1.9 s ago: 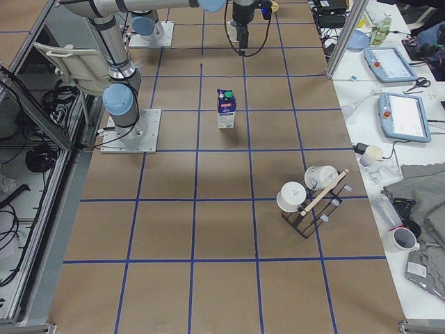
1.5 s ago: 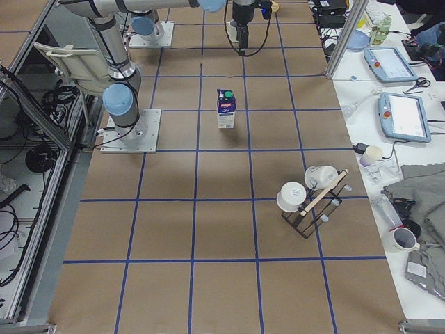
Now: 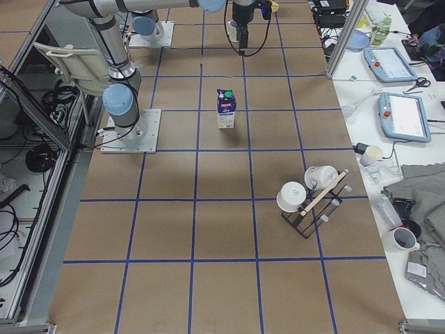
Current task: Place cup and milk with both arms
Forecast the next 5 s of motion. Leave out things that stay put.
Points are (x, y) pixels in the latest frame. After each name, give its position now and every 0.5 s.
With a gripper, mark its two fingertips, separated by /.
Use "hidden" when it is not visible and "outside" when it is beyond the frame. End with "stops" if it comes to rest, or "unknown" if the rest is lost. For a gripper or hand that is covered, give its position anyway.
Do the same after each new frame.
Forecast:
white mug: (236, 31) (236, 31) (236, 31) (236, 31) (236, 31) (236, 31) (238, 32) (241, 32) (243, 34) (240, 47) (237, 61)
left gripper: outside outside outside outside (240, 19)/(240, 15) (239, 25)/(239, 22) (240, 26)/(240, 24) (242, 26)/(242, 24) (244, 28)/(244, 25) (241, 42)/(241, 39) (238, 55)/(238, 52)

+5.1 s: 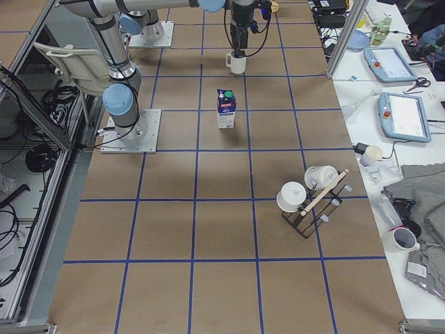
blue and white milk carton: (226, 109) (226, 109) (226, 109) (226, 109) (226, 109) (226, 109) (226, 109) (230, 107) (232, 95) (233, 79) (233, 70)
left gripper: (238, 58)/(238, 55) (238, 53)/(238, 49) (239, 48)/(239, 43) outside outside outside outside outside outside outside outside
right gripper: (243, 55)/(243, 48) (243, 56)/(243, 49) (243, 57)/(243, 50) (242, 71)/(242, 64) (239, 92)/(239, 84) (235, 100)/(235, 93) (229, 101)/(229, 94) (231, 99)/(231, 93) (233, 87)/(233, 81) (234, 71)/(234, 66) (235, 61)/(235, 56)

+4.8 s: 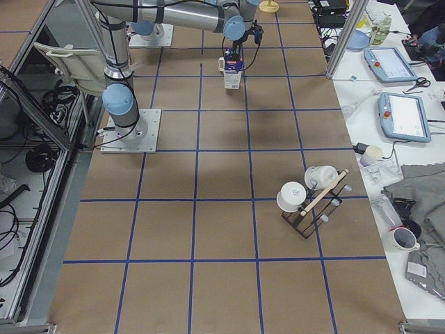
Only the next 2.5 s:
right gripper: (234, 61)/(234, 56) (235, 62)/(235, 57) (239, 57)/(239, 51) (244, 47)/(244, 40) stops

